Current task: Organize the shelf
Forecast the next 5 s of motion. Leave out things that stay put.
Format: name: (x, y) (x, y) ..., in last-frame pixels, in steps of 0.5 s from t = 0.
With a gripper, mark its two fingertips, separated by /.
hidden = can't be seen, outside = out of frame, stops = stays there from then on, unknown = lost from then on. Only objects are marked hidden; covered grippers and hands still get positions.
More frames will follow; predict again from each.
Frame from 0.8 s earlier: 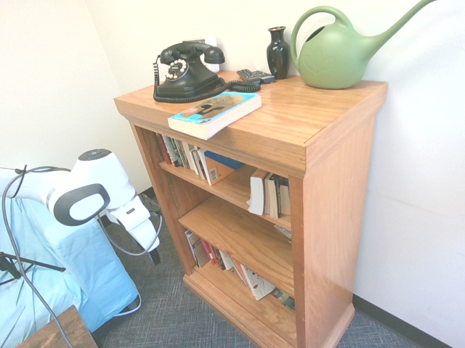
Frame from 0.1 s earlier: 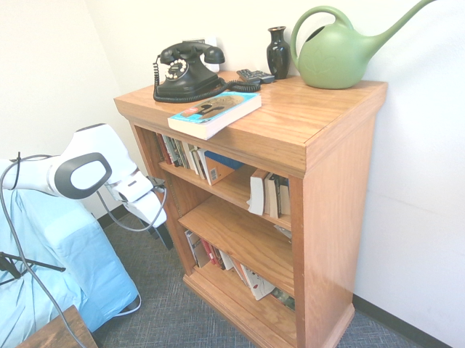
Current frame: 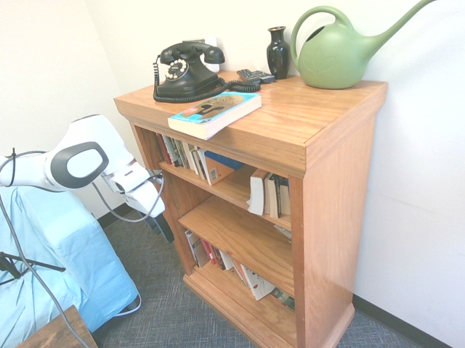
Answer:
gripper: (170, 240)/(158, 233) (169, 204)/(163, 210) (157, 170)/(157, 189) (151, 136)/(157, 163) (163, 122)/(169, 152) (173, 119)/(179, 150) (184, 117)/(190, 146) (188, 109)/(194, 139) (189, 105)/(194, 136) (194, 113)/(198, 135) (198, 119)/(199, 130)

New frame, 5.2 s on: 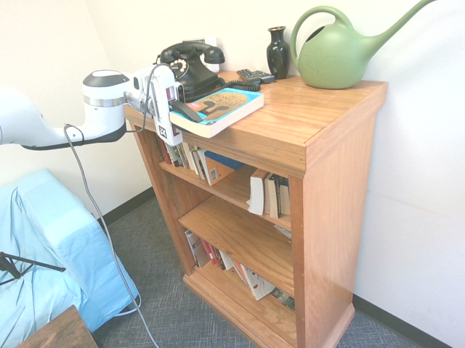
blue and gold paperback book: (217, 111) (203, 104) (149, 101) (129, 123) (133, 154) (152, 179) (178, 185) (197, 184) (204, 184) (208, 180) (208, 174)
gripper: (198, 123)/(199, 128) (181, 117)/(182, 123) (129, 123)/(130, 127) (111, 158)/(111, 159) (116, 191)/(116, 190) (145, 214)/(144, 213) (174, 220)/(172, 219) (189, 214)/(187, 213) (196, 211)/(194, 210) (197, 206)/(194, 204) (194, 195)/(191, 194)

